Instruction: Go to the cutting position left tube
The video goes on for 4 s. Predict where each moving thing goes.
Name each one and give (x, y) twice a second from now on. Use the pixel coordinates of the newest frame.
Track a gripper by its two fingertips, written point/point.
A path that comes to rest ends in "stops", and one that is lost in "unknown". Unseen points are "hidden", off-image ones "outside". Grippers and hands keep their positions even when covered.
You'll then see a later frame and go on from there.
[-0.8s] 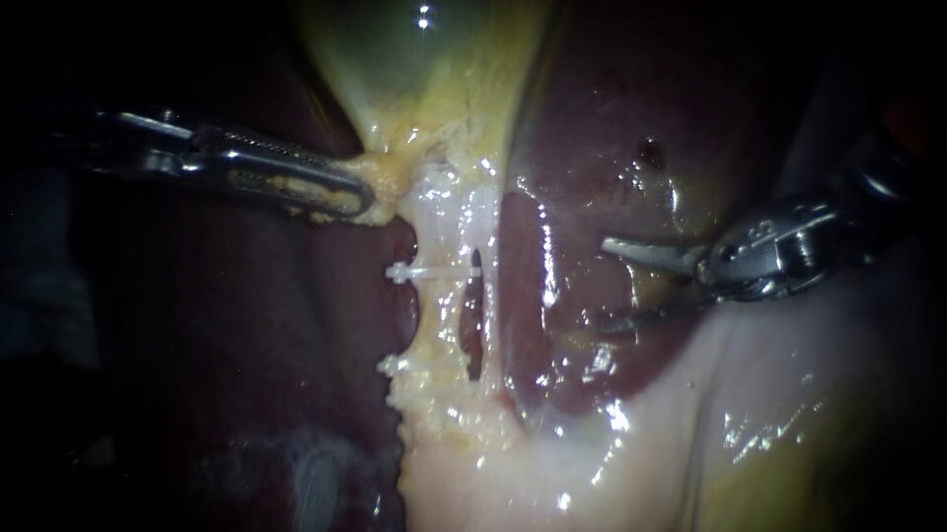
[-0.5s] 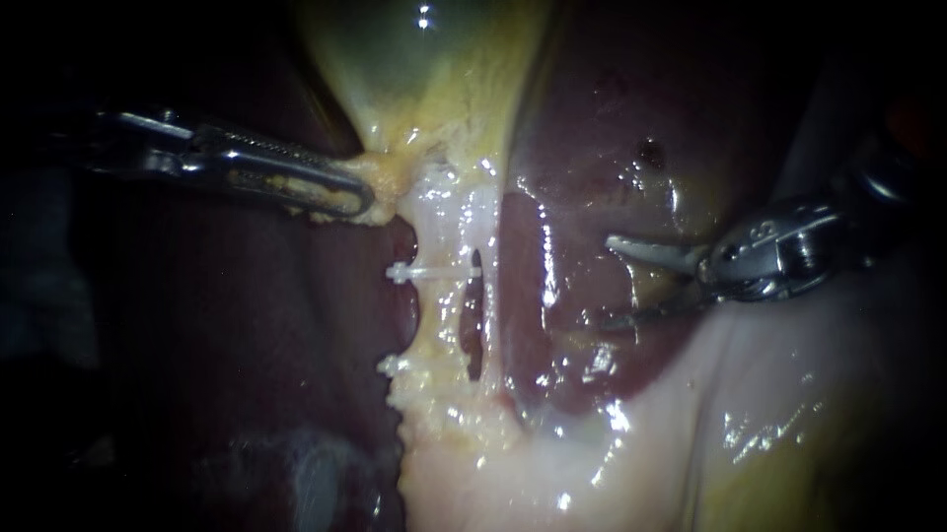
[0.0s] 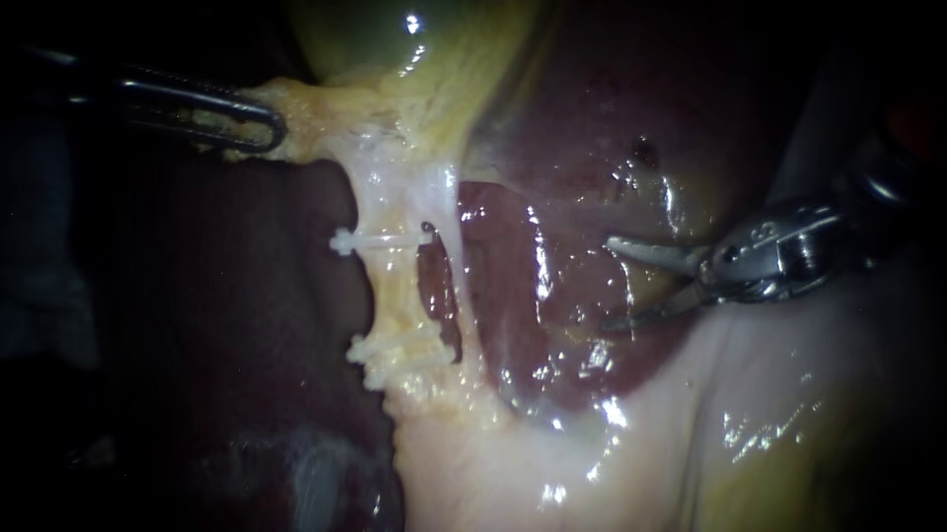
pale tissue tube with white clips: (395, 275) (399, 281) (401, 285) (401, 285) (401, 285) (401, 285) (400, 288) (389, 290) (377, 293)
left gripper: (284, 129)/(274, 146) (289, 138)/(279, 155) (293, 146)/(283, 162) (293, 149)/(283, 166) stops
right gripper: (608, 241)/(596, 330) (515, 262)/(505, 351) (437, 282)/(429, 367) (429, 279)/(420, 355) (432, 287)/(426, 356) (419, 286)/(406, 347) (385, 284)/(356, 335) (343, 290)/(323, 344) (301, 297)/(295, 359)

